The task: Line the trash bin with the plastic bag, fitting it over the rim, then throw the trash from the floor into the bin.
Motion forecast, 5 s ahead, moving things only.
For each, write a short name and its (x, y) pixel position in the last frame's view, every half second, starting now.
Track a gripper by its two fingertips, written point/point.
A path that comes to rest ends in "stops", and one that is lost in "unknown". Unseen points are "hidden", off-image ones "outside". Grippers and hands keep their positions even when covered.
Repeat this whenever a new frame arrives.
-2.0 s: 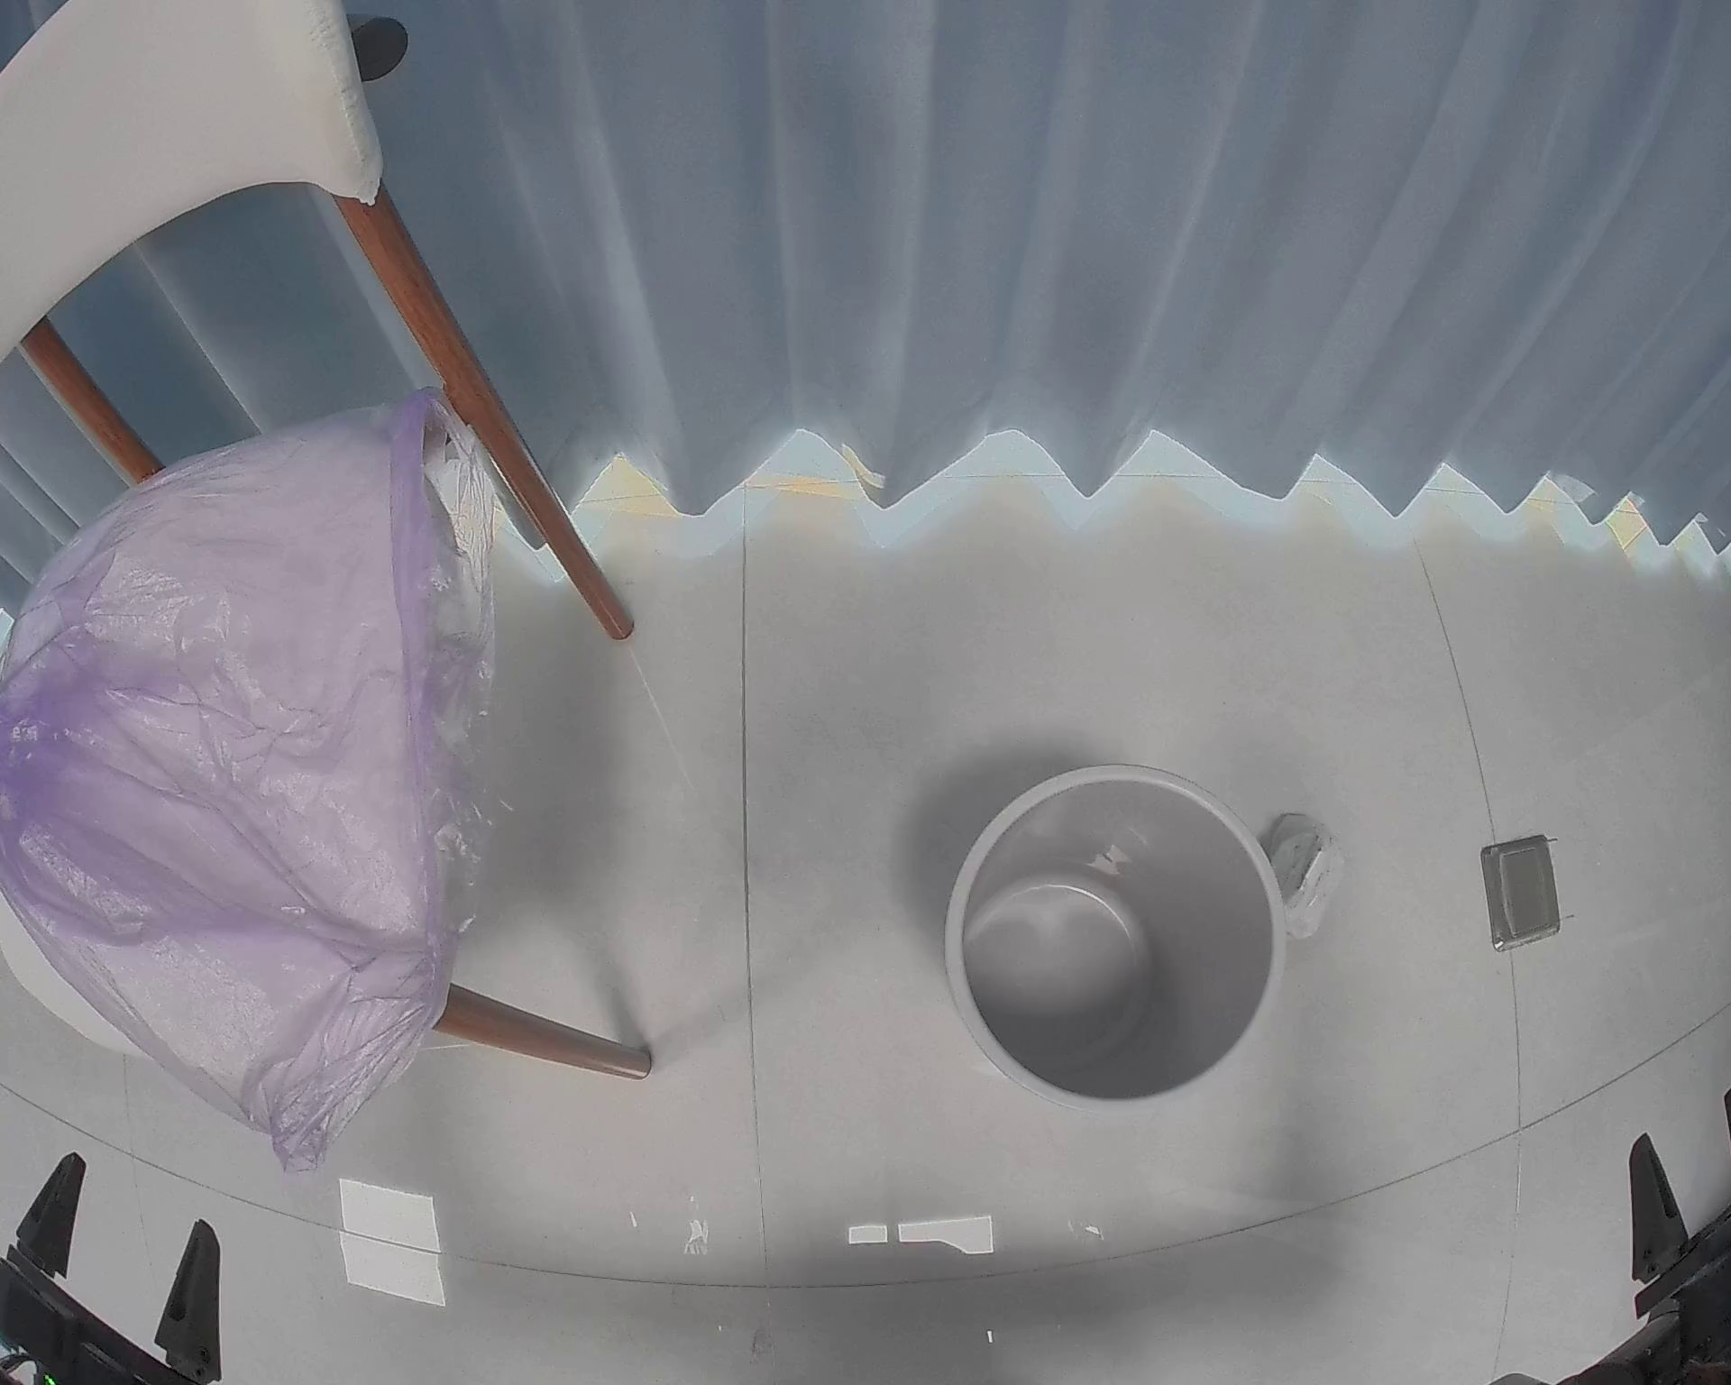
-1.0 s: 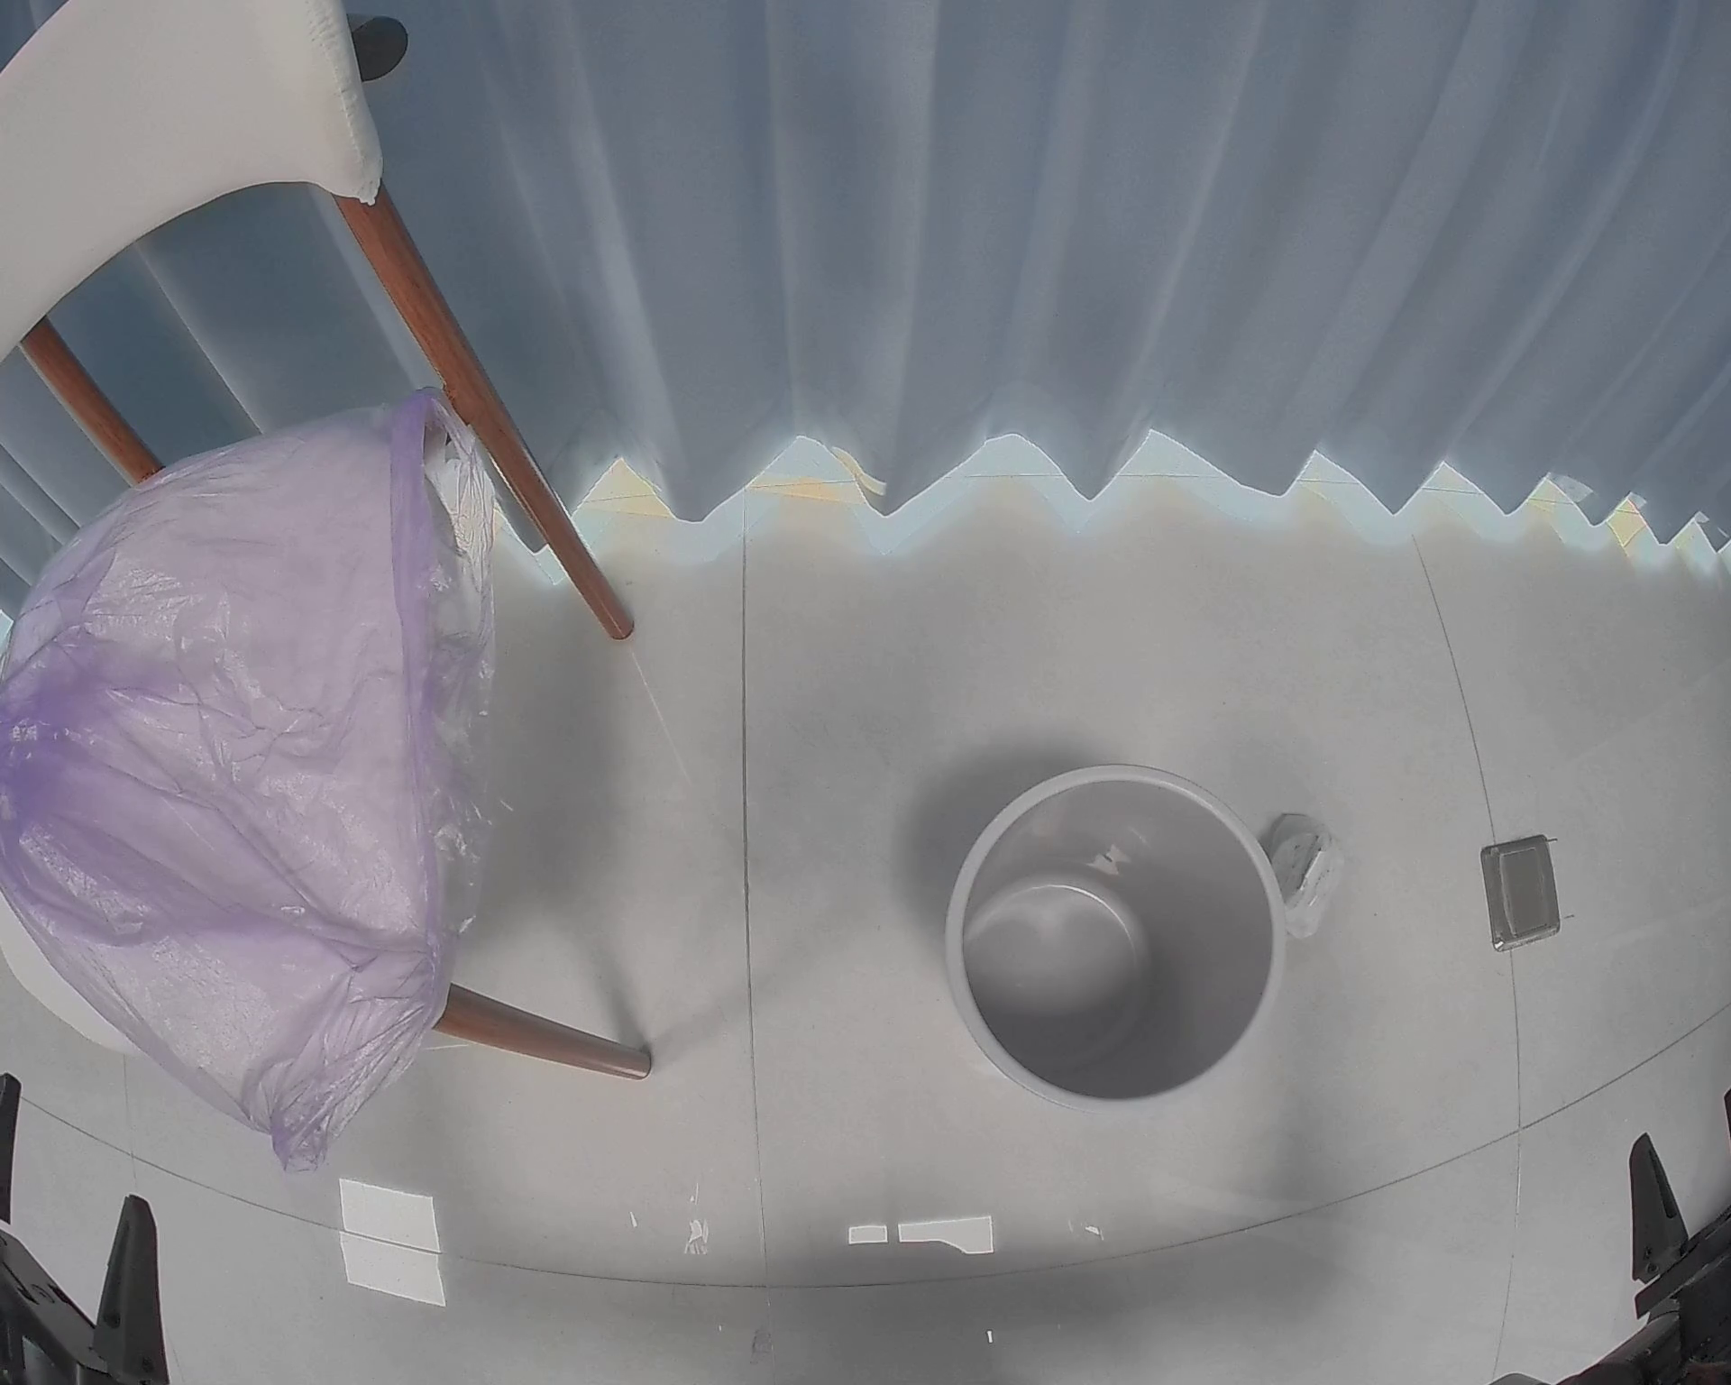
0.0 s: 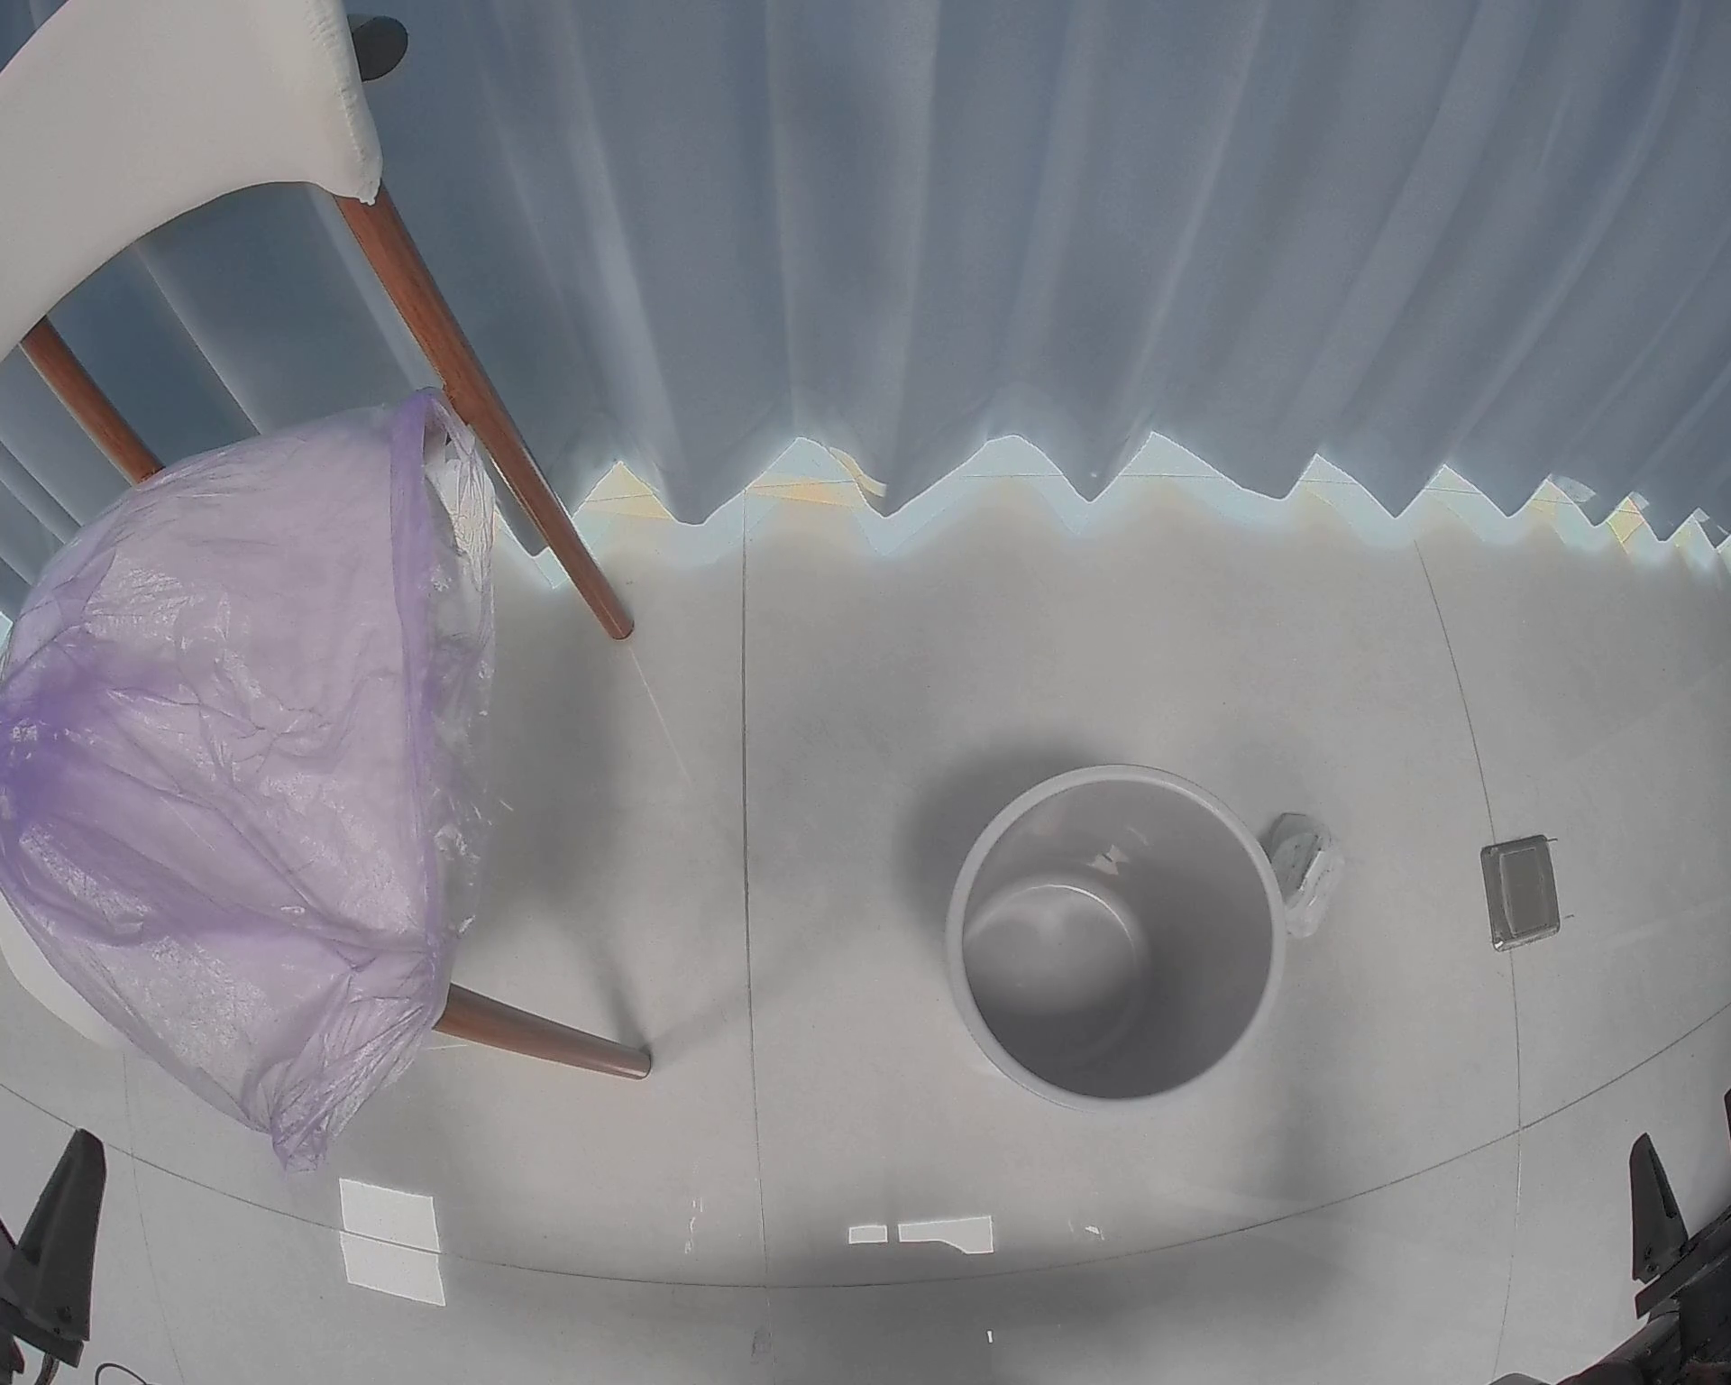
robot's left gripper: outside/(86, 1139) (15, 894)/(93, 1077) (95, 879)/(147, 1148) (208, 965)/(255, 1330) (336, 908)/(455, 1230) (298, 803)/(460, 1043) (208, 755)/(380, 951) (181, 760)/(349, 953) (199, 757)/(364, 936) (217, 741)/(382, 903) (334, 732)/(503, 895)

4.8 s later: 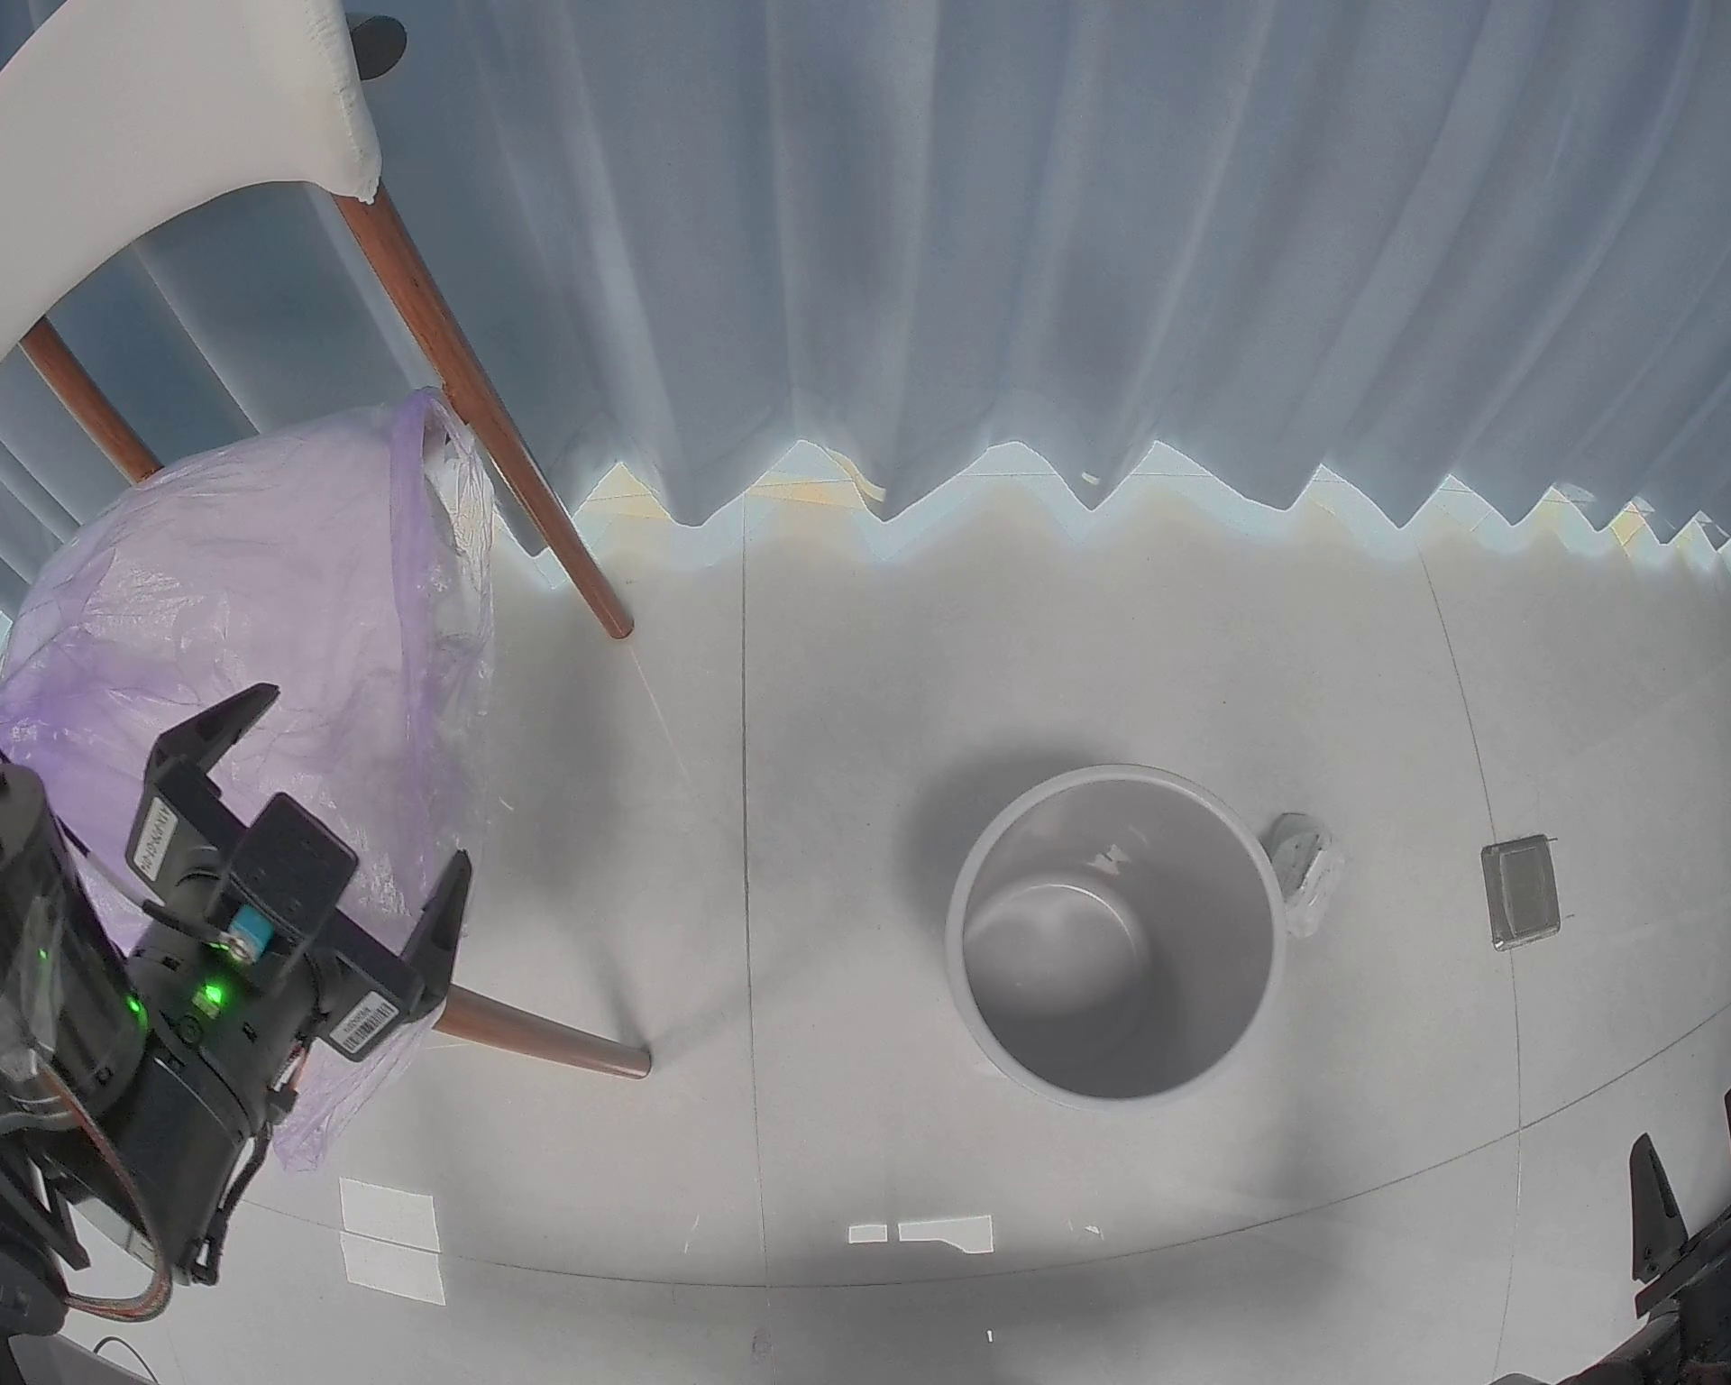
purple plastic bag: (260, 757) (260, 757) (260, 757) (258, 764) (273, 761) (293, 742) (295, 747) (317, 781) (339, 804) (359, 823) (377, 837)
robot's left gripper: (277, 702)/(453, 862) (341, 743)/(502, 894) (326, 755)/(480, 893) (371, 819)/(408, 851) (478, 855)/(489, 861) (483, 784)/(495, 792) (442, 827)/(453, 834) (494, 951)/(504, 959) (500, 933)/(508, 940) (524, 975)/(529, 981) (550, 1031)/(555, 1039)

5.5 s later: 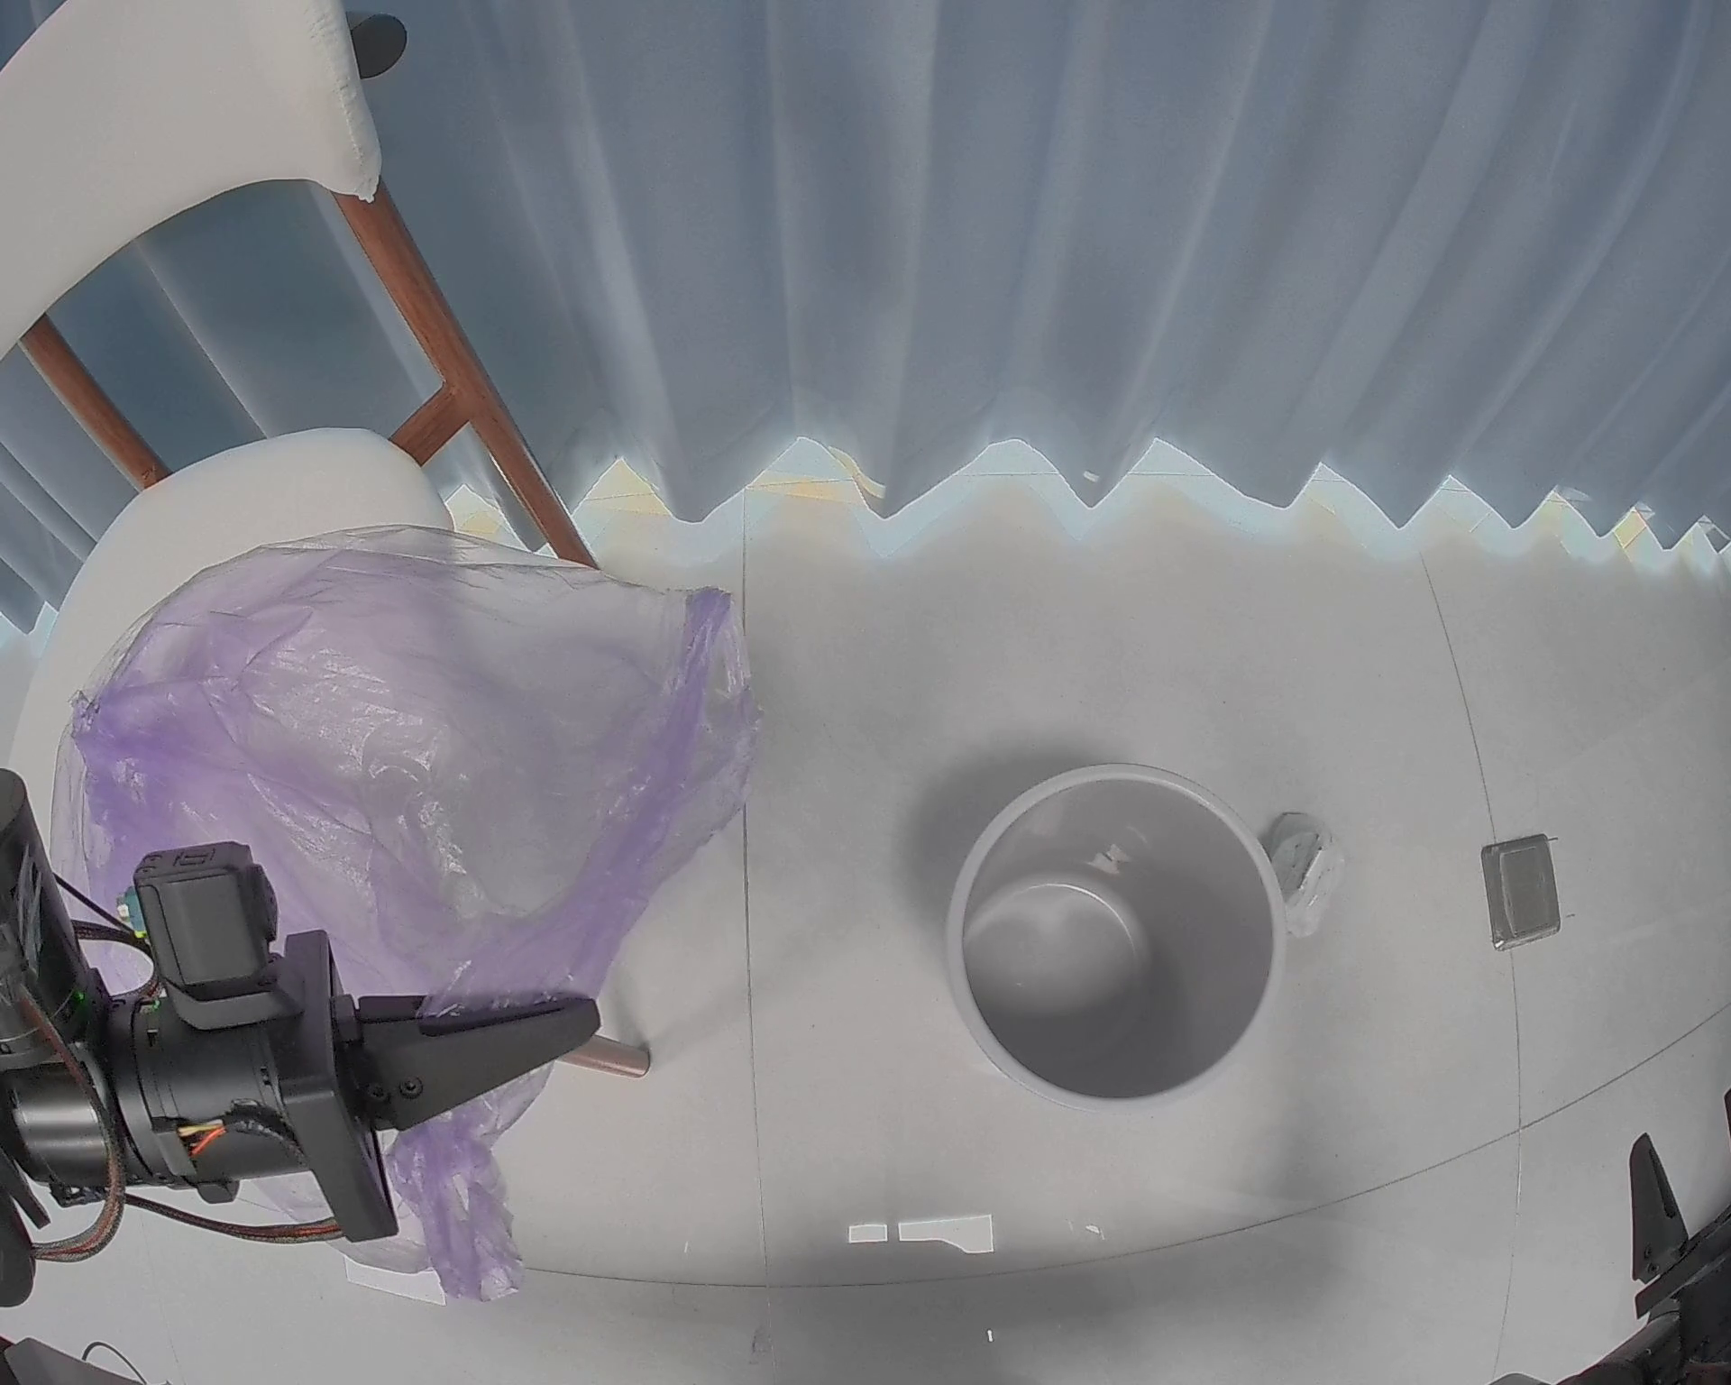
purple plastic bag: (395, 852) (402, 835) (407, 830) (429, 843) (480, 860) (636, 886) (759, 900) (756, 883) (765, 927) (765, 966) (716, 933)
robot's left gripper: (583, 1010)/(587, 1017) (598, 935)/(602, 941) (605, 921)/(610, 927) (603, 907)/(607, 913) (614, 924)/(618, 931) (652, 1022)/(655, 1034) (618, 1021)/(620, 1032) (618, 1000)/(618, 1014) (615, 1055)/(613, 1074) (591, 998)/(591, 1013) (506, 836)/(507, 845)

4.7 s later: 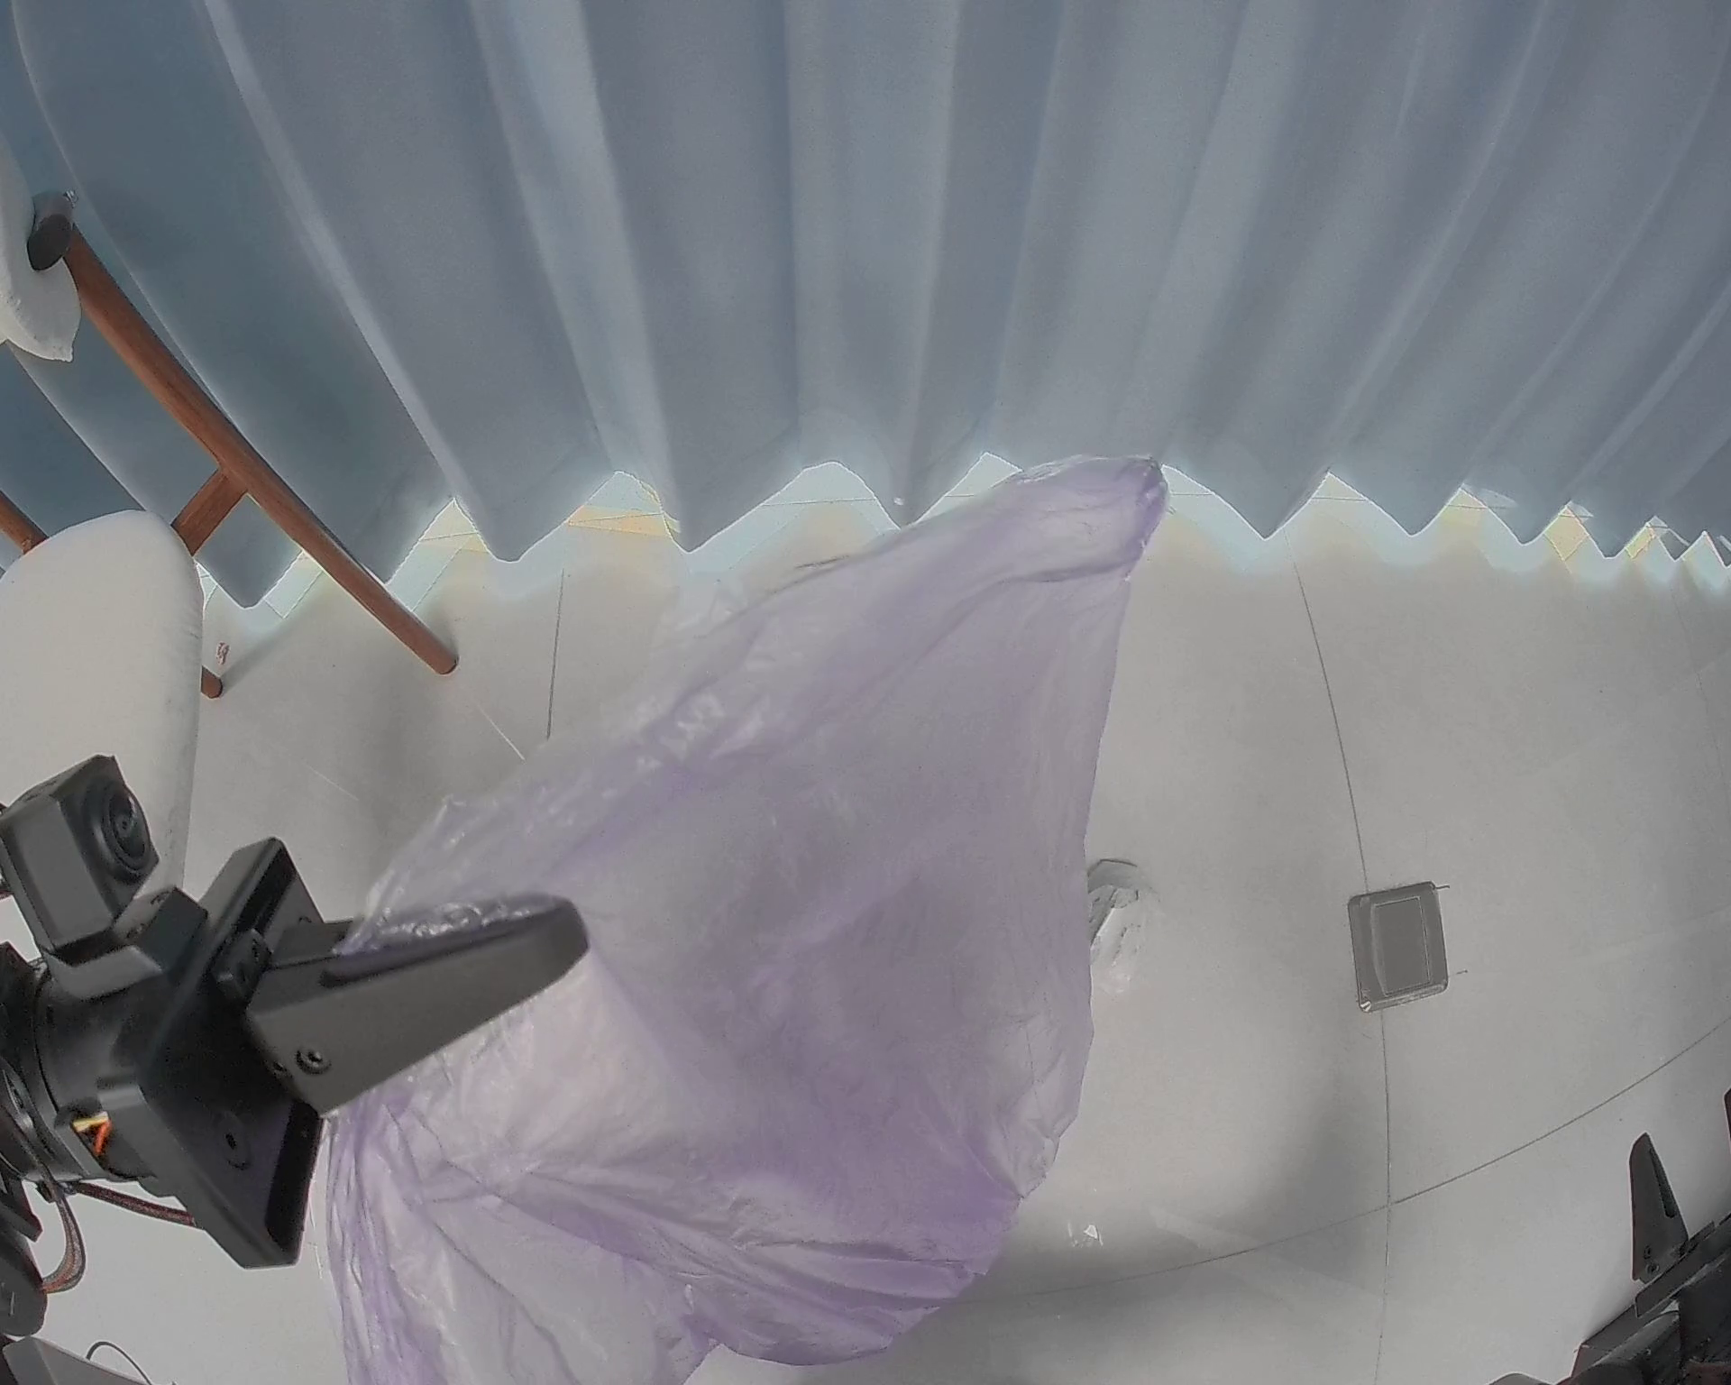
purple plastic bag: (760, 968) (687, 909) (676, 901) (744, 941) (813, 982) (852, 1002) stops
robot's left gripper: (561, 926)/(561, 939) (492, 819)/(492, 827) (589, 960)/(592, 968) (733, 1123)/(736, 1133) (773, 1156)/(777, 1167) (754, 1053)/(759, 1061) (753, 1039)/(759, 1046) (754, 1064)/(759, 1072) (755, 1072)/(760, 1080) stops
robot's right gripper: (1644, 1144)/(1729, 1102) (1644, 1144)/(1729, 1102) (1644, 1144)/(1729, 1102) (1644, 1144)/(1729, 1102) (1644, 1144)/(1728, 1102) (1644, 1144)/(1729, 1102) (1644, 1144)/(1729, 1102) (1645, 1143)/(1729, 1101) (1664, 1123)/outside (1664, 1126)/outside (1655, 1250)/(1673, 1136)

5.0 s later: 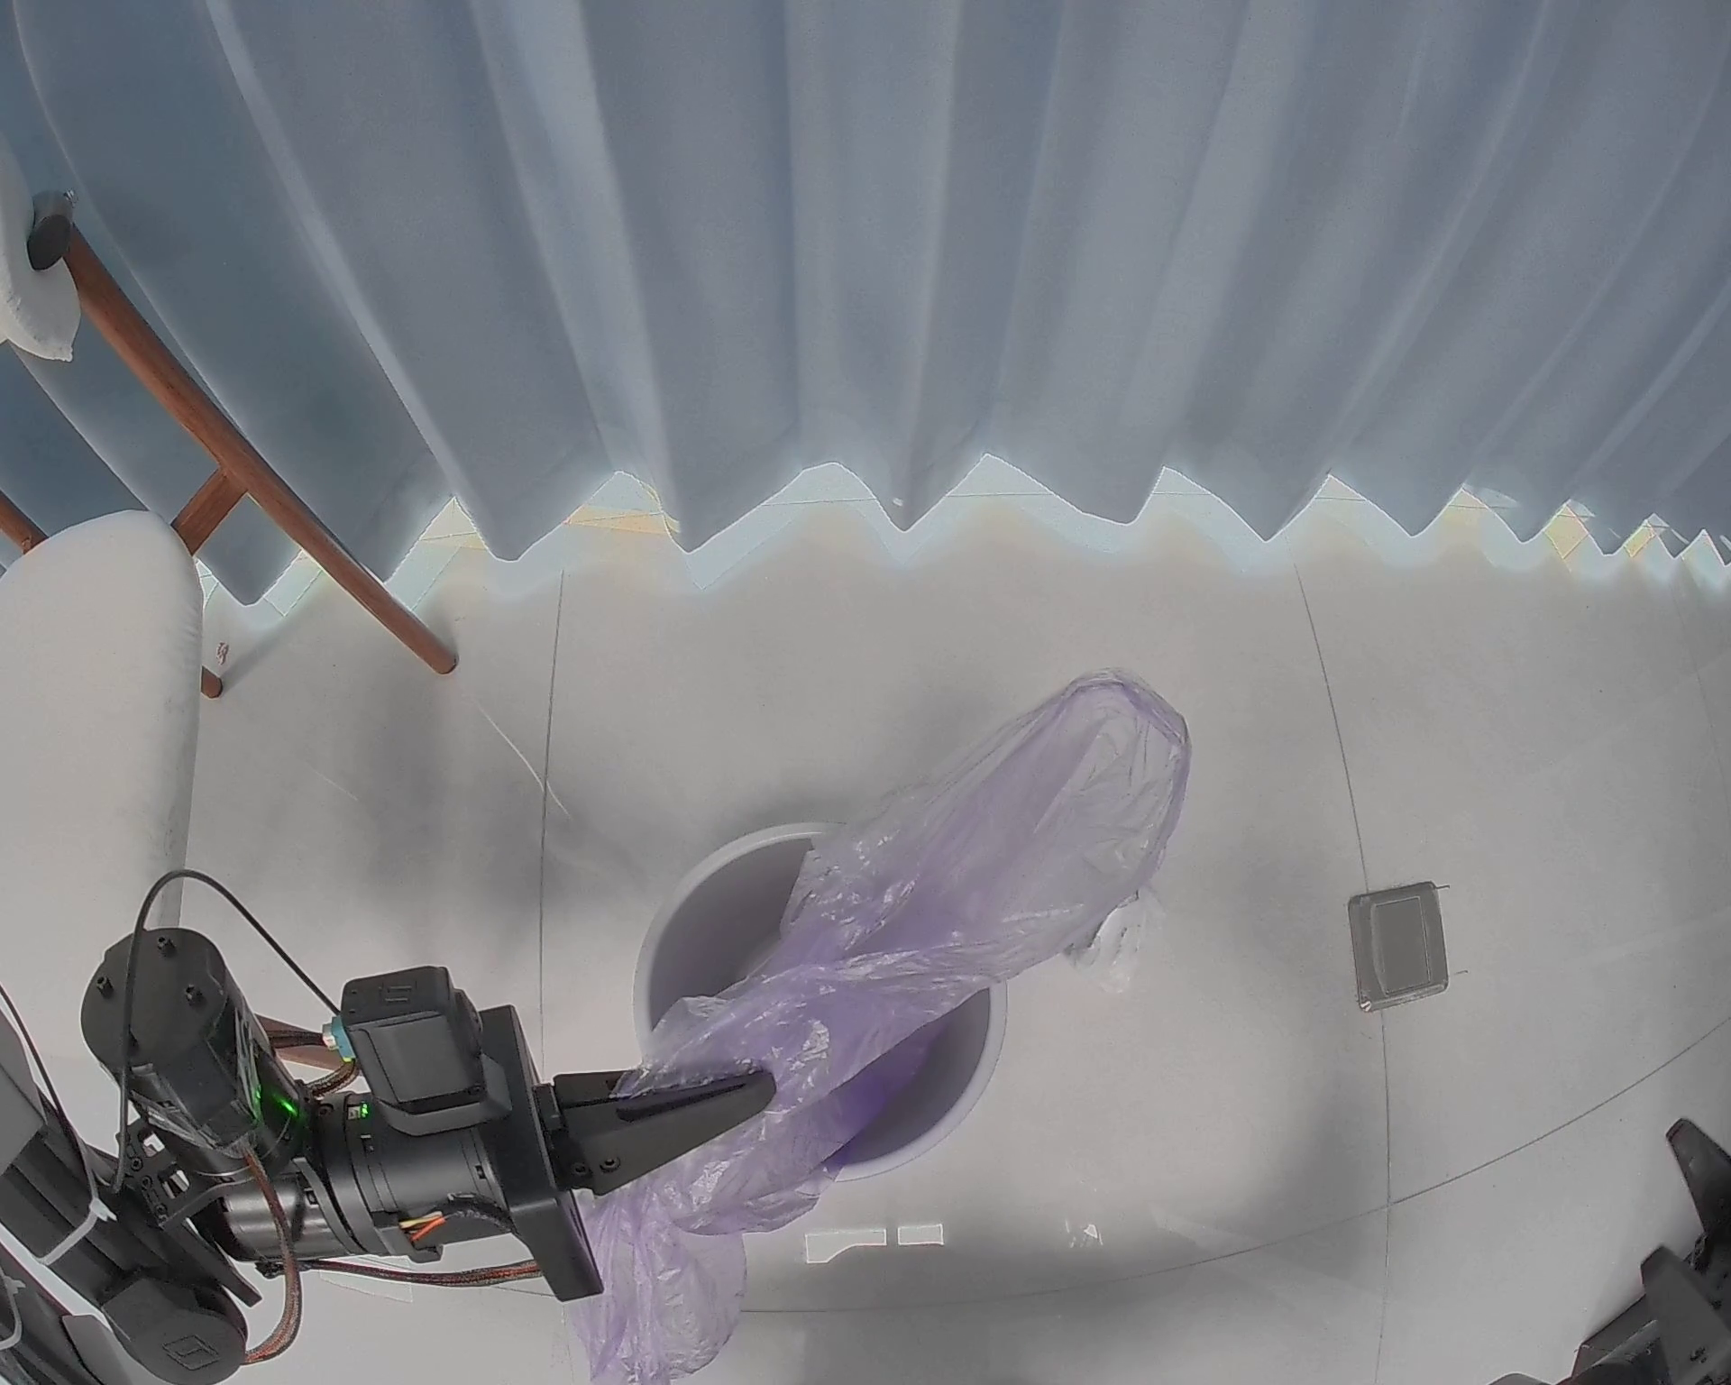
robot's left gripper: (759, 1078)/(764, 1086) (764, 1084)/(769, 1092) (768, 1089)/(773, 1098) (768, 1090)/(773, 1099) (769, 1096)/(774, 1104) (767, 1094)/(772, 1102) (759, 1080)/(764, 1088) (761, 1084)/(766, 1092) (771, 1098)/(776, 1106) (772, 1108)/(777, 1117) (774, 1120)/(779, 1128)
robot's right gripper: (1655, 1250)/(1673, 1136) outside/(1581, 1360) outside/(1587, 1284) outside/(1586, 1077) (1614, 841)/(1517, 932) (1482, 784)/(1427, 893) (1354, 667)/(1329, 794) (1218, 748)/(1246, 849) (1157, 762)/(1207, 855) (1096, 828)/(1179, 893) (1047, 871)/(1142, 924)

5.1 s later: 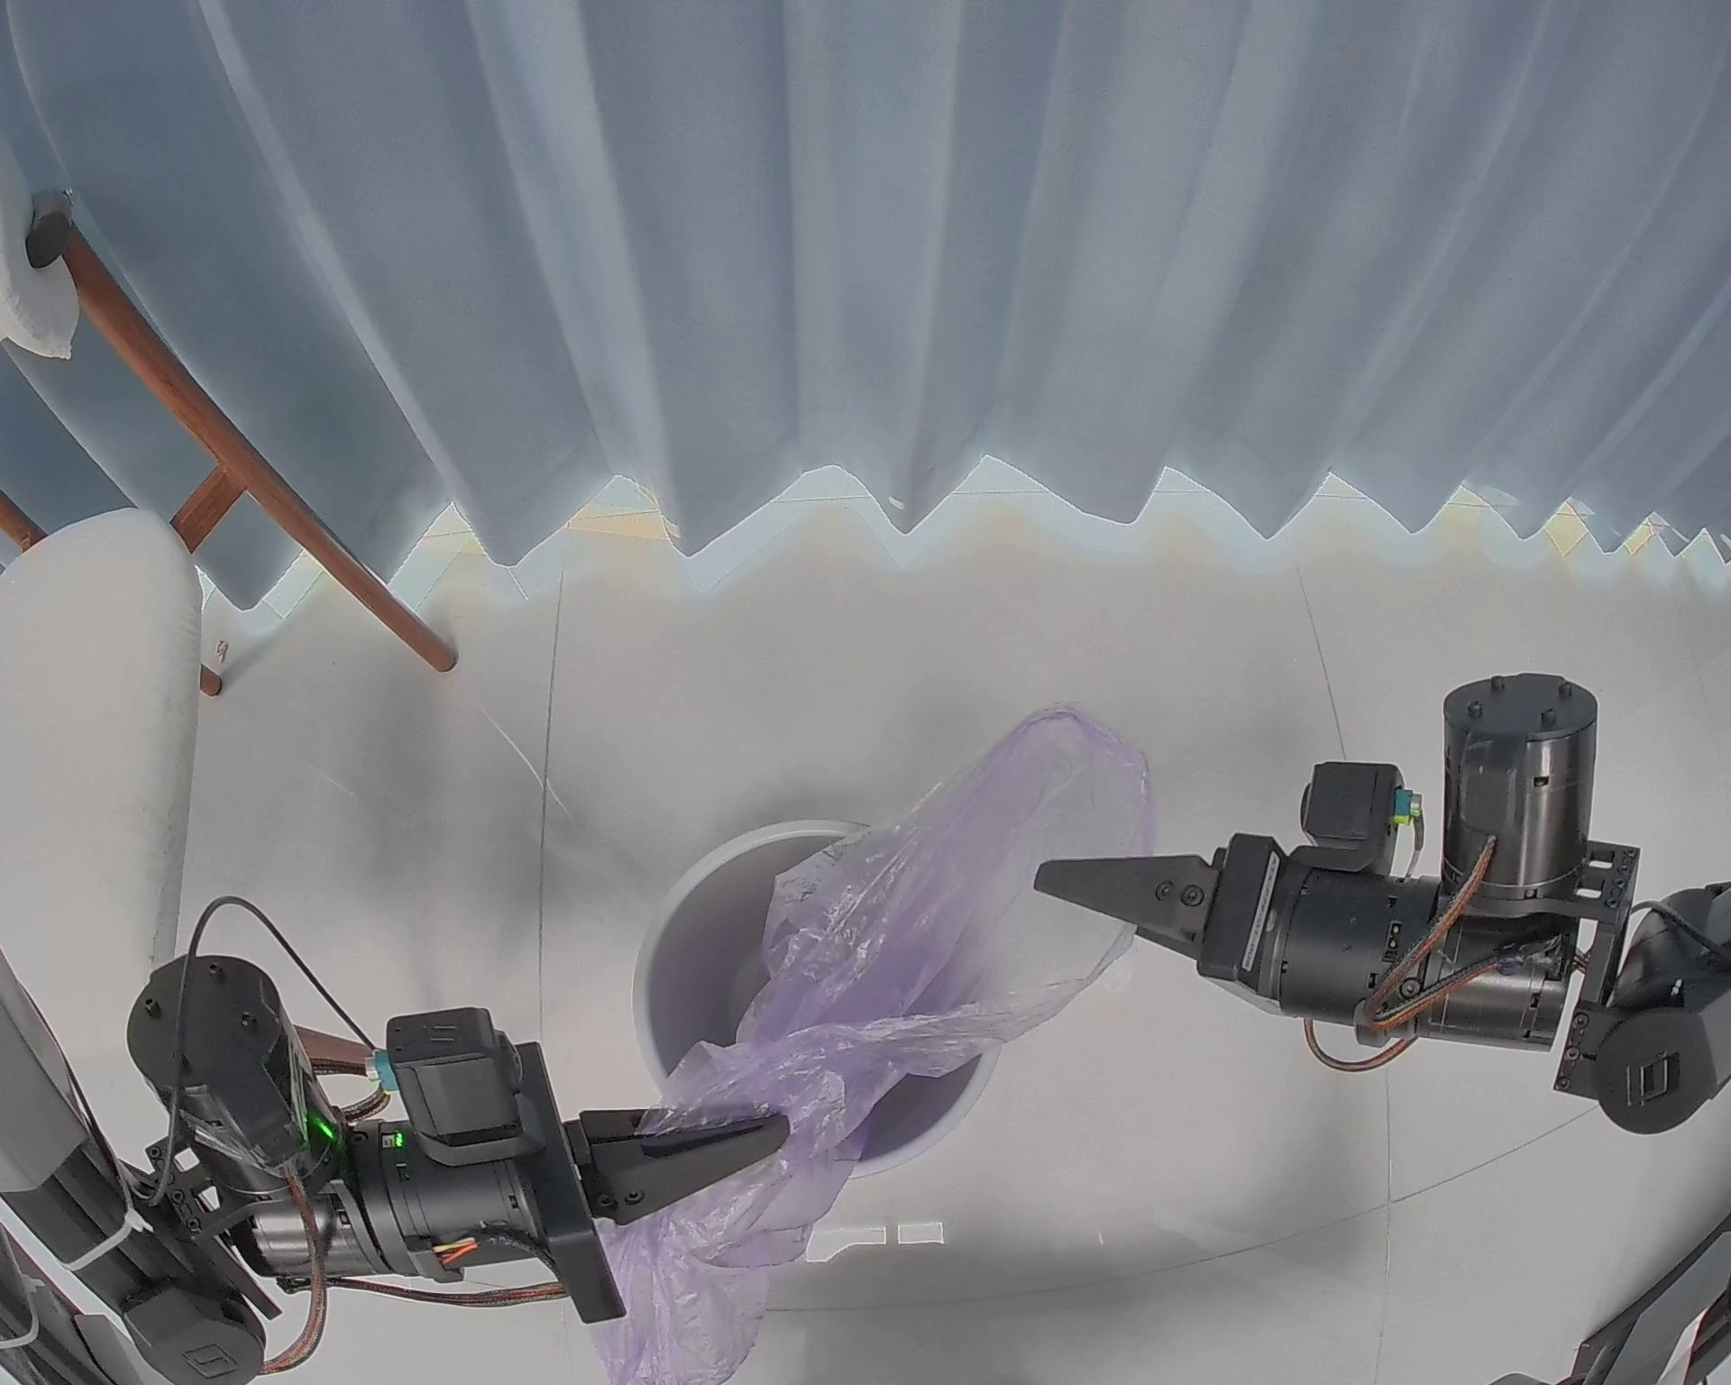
purple plastic bag: (865, 1020) (865, 1036) (859, 1036) (851, 1040) (860, 1043) (868, 1043) (870, 1043) (866, 1050) (845, 1042) (802, 1031) (768, 1047)
robot's left gripper: (774, 1120)/(779, 1128) (787, 1173)/(792, 1181) (786, 1172)/(791, 1179) (743, 1108)/(835, 1247) (661, 978)/(764, 1068) (648, 1031)/(748, 1128) (654, 1059)/(755, 1155) (710, 1116)/(731, 1135) (643, 998)/(648, 1001) (630, 920)/(634, 922) (587, 886)/(592, 887)
robot's right gripper: (1050, 886)/(1135, 932) (1078, 927)/(1084, 930) (1077, 932)/(1082, 934) (1078, 939)/(1083, 941) (1100, 968)/(1106, 969) (1113, 956)/(1119, 956) (1114, 953)/(1120, 954) (1112, 958)/(1118, 959) (1107, 929)/(1113, 930) (1052, 994)/(1058, 995) (878, 1135)/(885, 1134)

